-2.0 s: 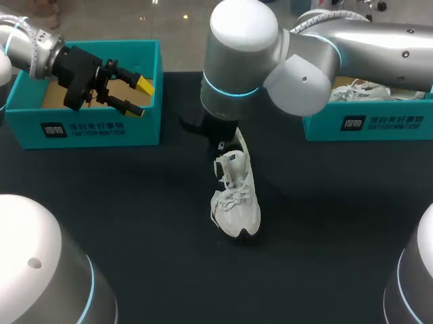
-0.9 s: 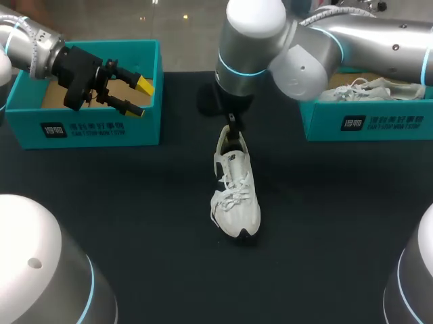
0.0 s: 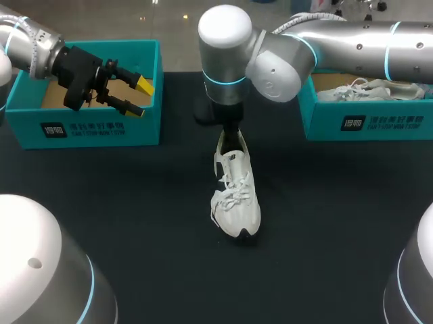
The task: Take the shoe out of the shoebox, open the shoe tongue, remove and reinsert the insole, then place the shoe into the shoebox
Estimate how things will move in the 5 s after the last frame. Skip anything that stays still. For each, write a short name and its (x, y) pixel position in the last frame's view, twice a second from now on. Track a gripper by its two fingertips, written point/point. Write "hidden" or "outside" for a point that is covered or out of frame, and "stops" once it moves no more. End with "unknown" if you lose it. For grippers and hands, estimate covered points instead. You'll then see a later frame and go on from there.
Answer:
white sneaker with black patches: (235, 186) (242, 182) (251, 148) (257, 123) (260, 112) (280, 97) (311, 80) (342, 62) (363, 54) (381, 50) (390, 46)
robot's right gripper: (230, 143)/(228, 132) (231, 141)/(231, 137) (233, 108)/(232, 104) (236, 70)/(234, 65) (235, 67)/(233, 63) (271, 36)/(269, 32) (313, 18)/(312, 14) (333, 20)/(332, 16) (339, 19)/(338, 16) (371, 14)/(370, 10) (400, 18)/(400, 15)

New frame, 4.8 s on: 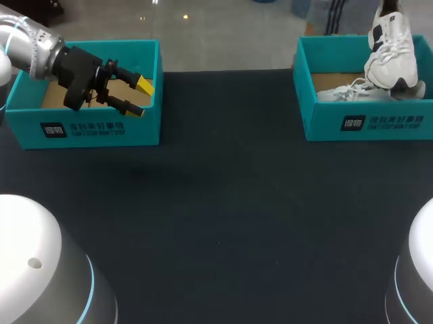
white sneaker with black patches: (392, 48) (385, 42) (378, 36) (369, 24) (368, 16) (364, 21) (366, 29) (372, 47) (369, 59) (366, 67) (366, 69)
robot's right gripper: (389, 15)/(389, 12) (404, 20)/(405, 16) (411, 22)/(415, 19) (417, 23)/(422, 22) (417, 23)/(422, 23) (410, 27)/(415, 26) (414, 33)/(419, 32) (418, 50)/(423, 50) (415, 60)/(420, 59) (412, 67)/(417, 67) (411, 73)/(416, 73)

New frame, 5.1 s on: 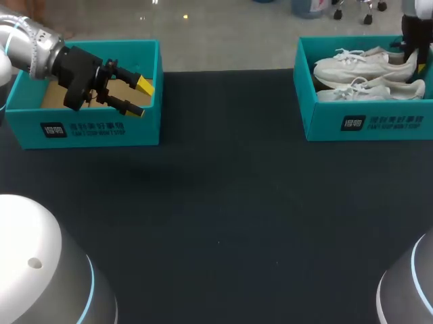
robot's left gripper: (151, 93)/(142, 113) (151, 93)/(142, 113) (151, 93)/(142, 113) (151, 93)/(142, 113) (151, 93)/(142, 113) (151, 93)/(142, 113) (151, 93)/(142, 113) (151, 78)/(142, 104) (149, 49)/(141, 85) (147, 50)/(145, 88) (144, 43)/(146, 78)
robot's right gripper: (412, 72)/(417, 72) (417, 69)/(422, 69) (414, 77)/(419, 77) (406, 72)/(423, 72) (402, 51)/(432, 53) (396, 52)/(428, 55) (395, 65)/(428, 70) (394, 72)/(428, 74) (392, 80)/(427, 78) (392, 81)/(428, 78) (390, 92)/(425, 86)

